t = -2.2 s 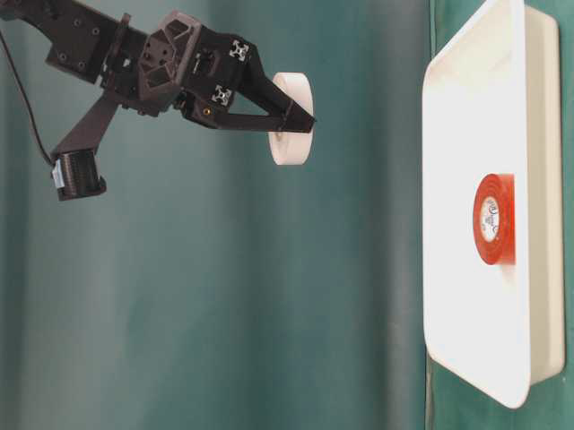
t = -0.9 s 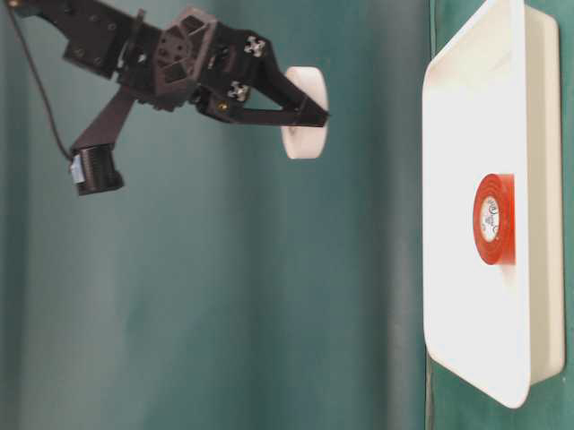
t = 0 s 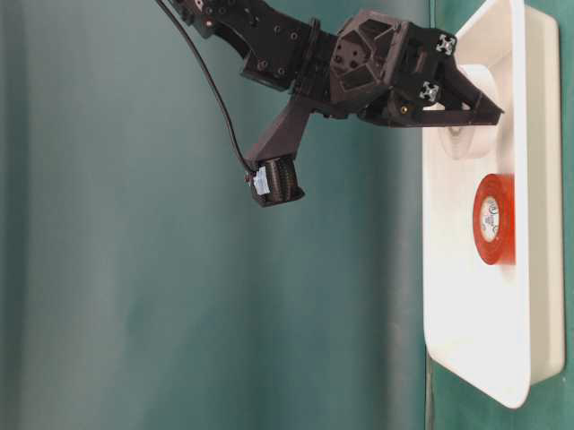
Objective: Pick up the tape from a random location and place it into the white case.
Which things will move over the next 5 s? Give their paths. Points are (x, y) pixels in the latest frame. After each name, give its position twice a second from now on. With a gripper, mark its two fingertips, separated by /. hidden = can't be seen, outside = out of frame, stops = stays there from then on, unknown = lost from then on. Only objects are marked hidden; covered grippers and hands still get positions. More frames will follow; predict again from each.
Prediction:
white tape roll: (468, 111) (468, 112) (499, 112) stops
right gripper: (501, 115)/(485, 120) (501, 115)/(485, 120) (457, 123)/(447, 129) (383, 126)/(366, 132) (309, 130)/(285, 135) (294, 120)/(269, 131) (270, 60)/(250, 84) (291, 0)/(274, 2) outside outside outside

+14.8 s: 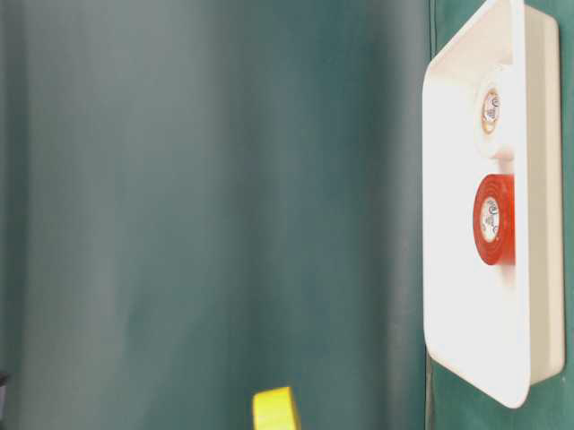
yellow tape roll: (279, 428) (293, 428) (307, 414) (322, 365) (322, 330) (323, 330) (354, 330) (421, 333) (453, 336) (454, 330) (478, 316)
left gripper: outside outside (319, 413)/(311, 409) (336, 359)/(327, 354) (337, 320)/(328, 316) (338, 319)/(329, 316) (371, 319)/(361, 316) (442, 323)/(430, 318) (477, 324)/(464, 319) (478, 317)/(465, 313) (469, 312)/(458, 306)

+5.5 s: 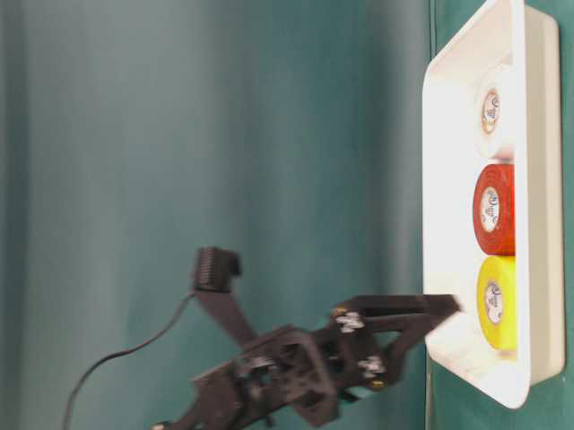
left gripper: (461, 307)/(451, 300) (398, 308)/(389, 299) (387, 308)/(378, 298) (408, 316)/(389, 301) (377, 344)/(356, 324) (328, 373)/(313, 348) outside outside outside outside outside

